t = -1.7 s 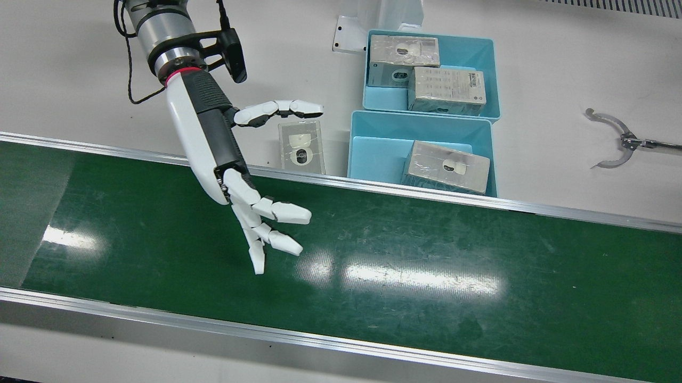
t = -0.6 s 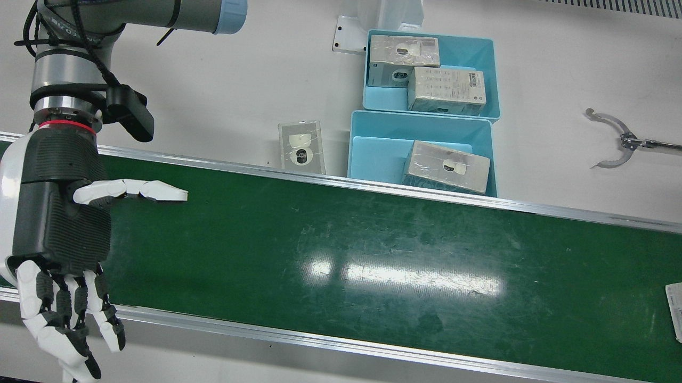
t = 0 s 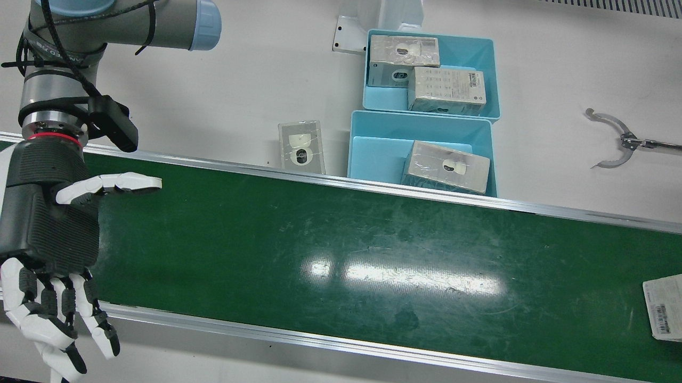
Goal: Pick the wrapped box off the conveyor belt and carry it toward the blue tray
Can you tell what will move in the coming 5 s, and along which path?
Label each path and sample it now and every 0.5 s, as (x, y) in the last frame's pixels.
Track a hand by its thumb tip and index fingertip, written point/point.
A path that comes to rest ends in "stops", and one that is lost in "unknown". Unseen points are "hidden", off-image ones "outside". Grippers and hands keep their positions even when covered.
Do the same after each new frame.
plastic-wrapped white box: (676, 307) (662, 302) (648, 296) (629, 291) (606, 287) (584, 283) (564, 280) (533, 275) (502, 271) (480, 268) (457, 265)
five-fingered robot hand: (162, 183)/(82, 377) (193, 181)/(131, 353) (224, 179)/(179, 329) (188, 166)/(132, 331) (174, 154)/(118, 321) (184, 147)/(136, 306) (182, 142)/(135, 301) (187, 127)/(143, 286) (190, 114)/(148, 272) (181, 106)/(136, 271) (171, 99)/(124, 269)

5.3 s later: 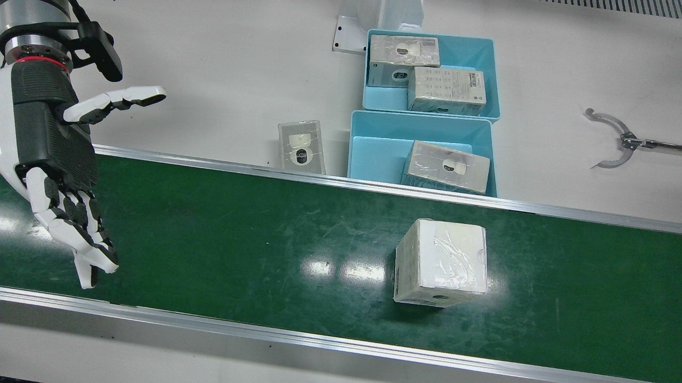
plastic-wrapped white box: (441, 263) (412, 259) (383, 254) (354, 250) (329, 247) (303, 244) (286, 232) (329, 163) (371, 94) (405, 60) (431, 56)
five-fingered robot hand: (165, 94)/(116, 268) (198, 118)/(156, 282) (231, 143)/(195, 295) (264, 167)/(234, 309) (288, 169)/(262, 303) (297, 178)/(274, 299) (310, 176)/(291, 285) (342, 105)/(333, 209) (375, 35)/(375, 133) (404, 6)/(412, 92) (431, 16)/(443, 83)

